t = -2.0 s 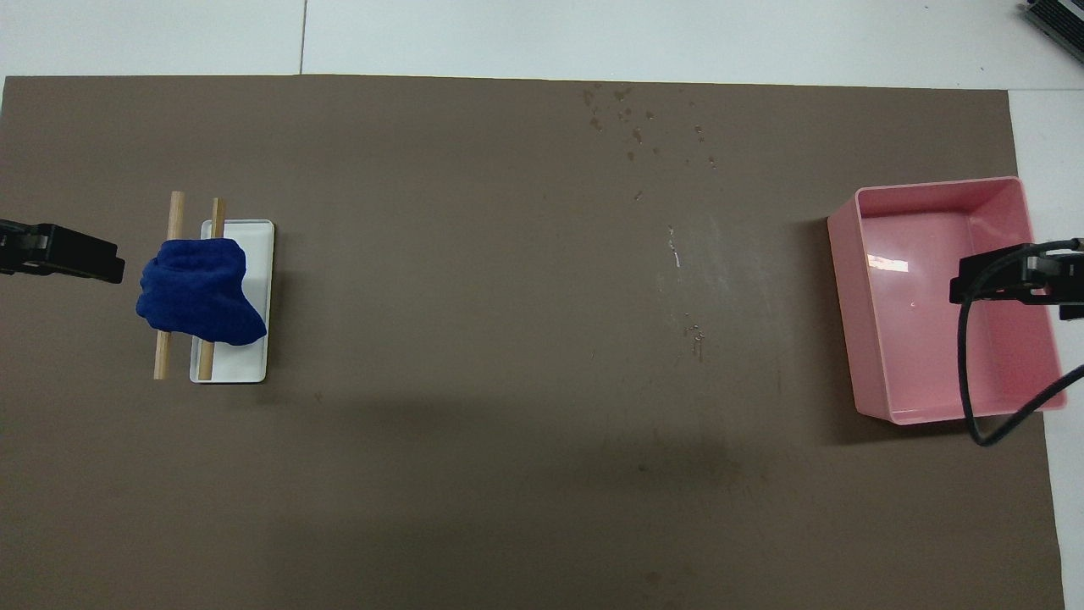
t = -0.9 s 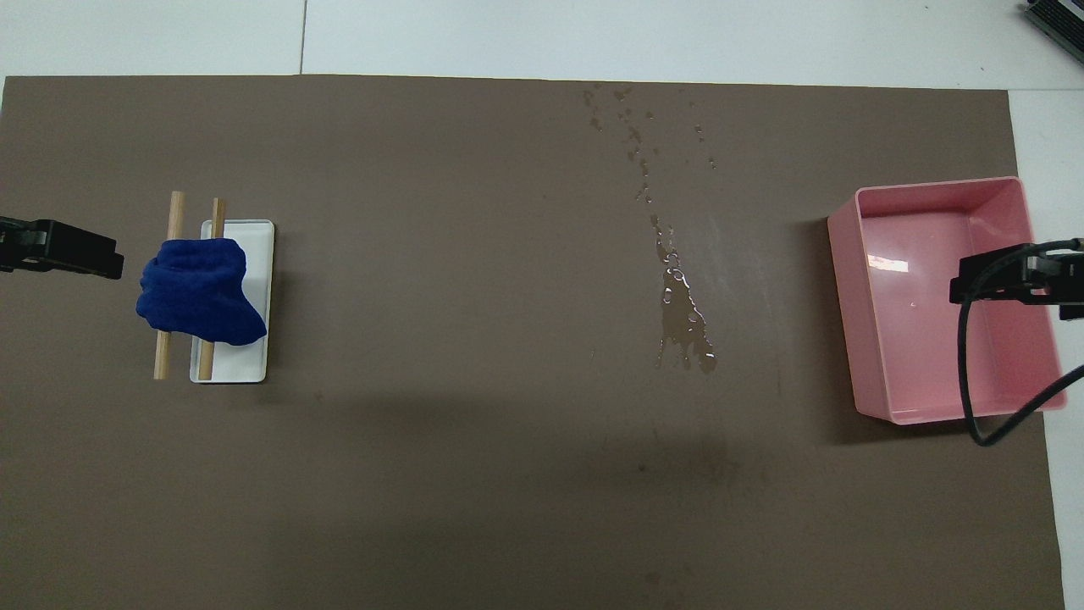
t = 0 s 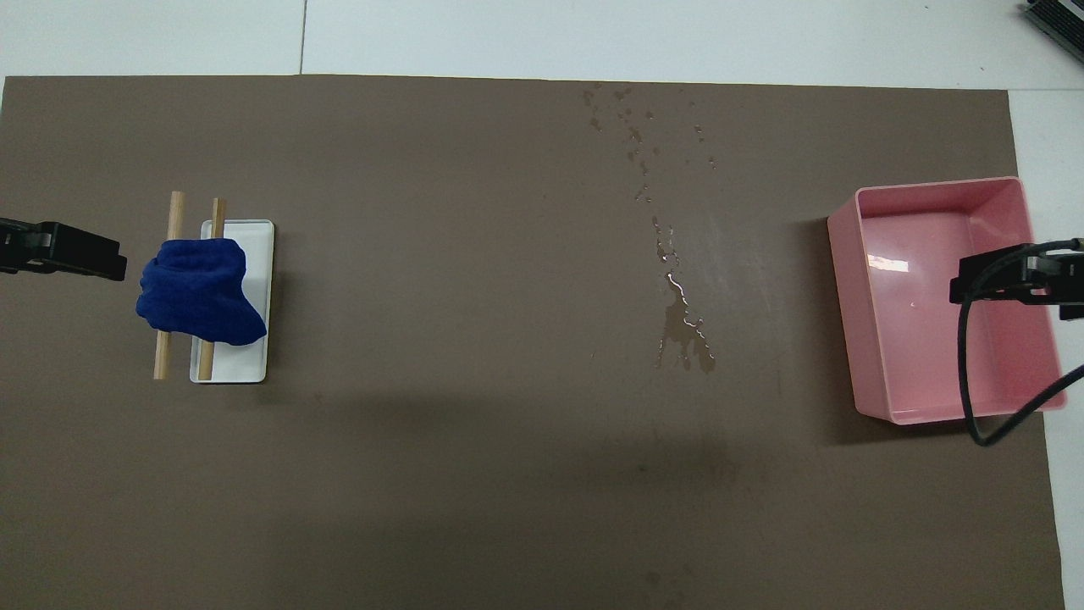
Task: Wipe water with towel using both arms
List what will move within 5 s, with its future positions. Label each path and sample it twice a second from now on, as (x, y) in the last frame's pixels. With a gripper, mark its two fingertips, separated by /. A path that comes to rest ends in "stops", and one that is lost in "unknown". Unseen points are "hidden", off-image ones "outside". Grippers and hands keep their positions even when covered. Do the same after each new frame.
blue towel: (200, 291) (200, 291) (200, 291) (200, 291) (200, 290) (202, 286) (209, 282) (327, 275) (420, 242) (510, 266) (545, 269)
robot's left gripper: (111, 270)/(9, 264) (123, 257)/(26, 255) (170, 259)/(88, 264) (193, 278)/(125, 284) (167, 277)/(149, 278) (143, 271)/(128, 273) (146, 258)/(134, 266) (270, 250)/(267, 265) (432, 236)/(434, 251) (517, 265)/(520, 280) (514, 246)/(518, 262)
robot's right gripper: (1062, 306)/(958, 292) (1062, 306)/(958, 292) (1062, 306)/(958, 291) (1062, 309)/(958, 294) (1061, 311)/(957, 296) (1055, 311)/(951, 297) (1000, 313)/(904, 291) (821, 317)/(745, 264) (635, 302)/(592, 214) (568, 284)/(535, 199) (555, 269)/(539, 230)

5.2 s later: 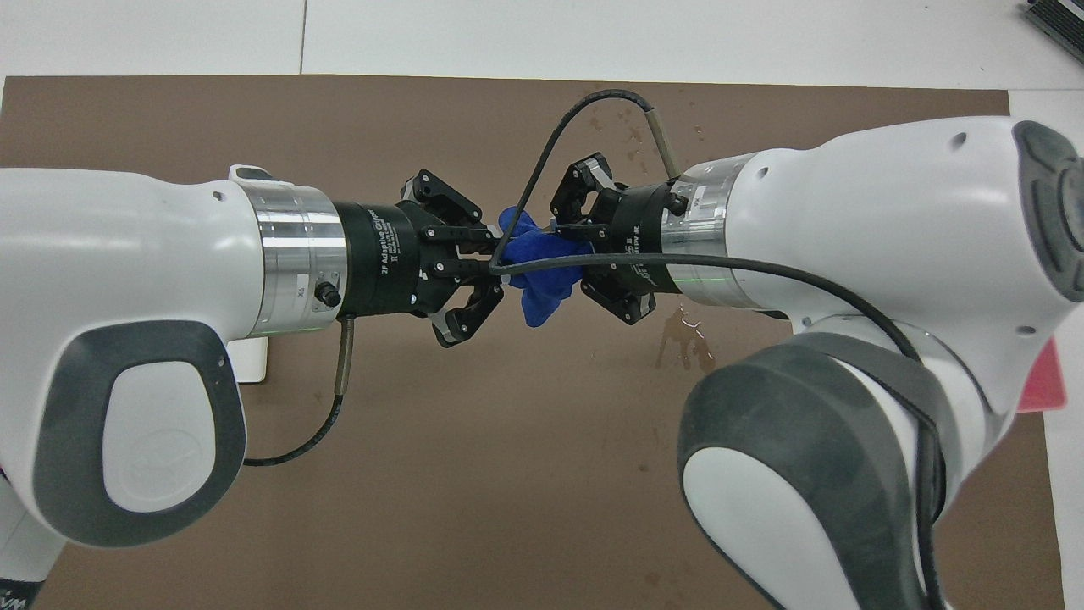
blue towel: (545, 264) (562, 263) (628, 252) (693, 226) (683, 242) (693, 303) (702, 345) (693, 376) (670, 382) (659, 317) (662, 221)
robot's left gripper: (515, 246)/(520, 261) (488, 208)/(507, 276) (402, 194)/(383, 286) (277, 202)/(211, 254) (168, 271)/(75, 270) (160, 297)/(66, 287) stops
robot's right gripper: (553, 257)/(546, 238) (575, 251)/(568, 237) (676, 219)/(667, 212) (689, 202)/(681, 199) (683, 268)/(675, 265) (696, 330)/(688, 327) (706, 376)/(697, 372) (684, 431)/(676, 428) (658, 373)/(650, 370) (646, 272)/(637, 269) (641, 179)/(633, 175)

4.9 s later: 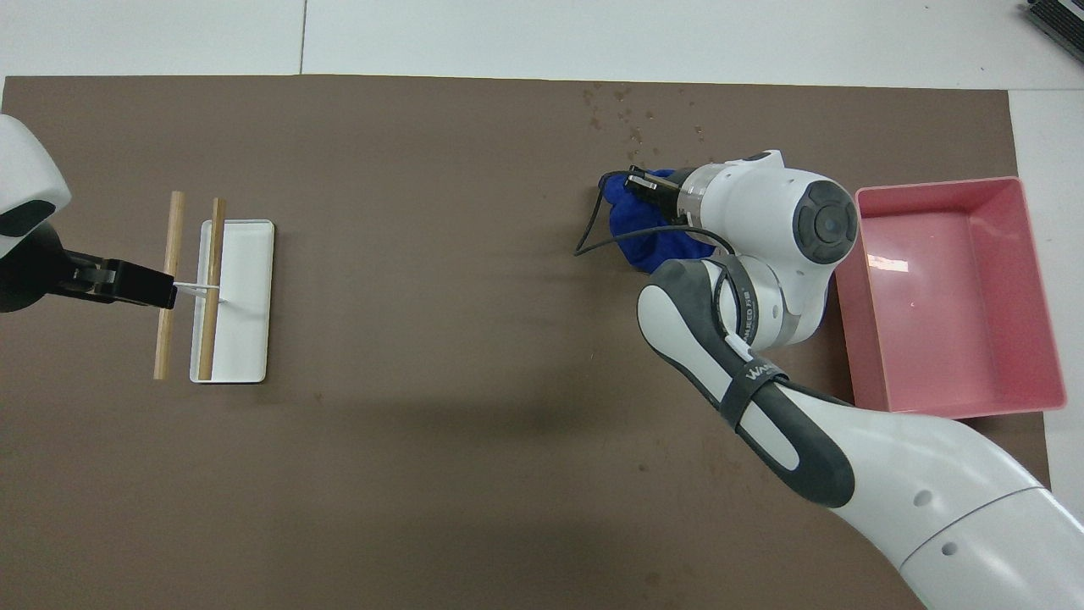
blue towel: (654, 222) (721, 223) (897, 292) (964, 328) (925, 355) (912, 358) stops
robot's right gripper: (639, 186)/(631, 182) (725, 197)/(716, 192) (936, 280)/(925, 277) (990, 330)/(980, 330) (916, 347)/(907, 347) (938, 323)/(881, 321) (962, 302)/(886, 292) (922, 272)/(832, 260) (996, 283)/(899, 264) (1011, 298)/(913, 279) (1001, 301)/(904, 293)

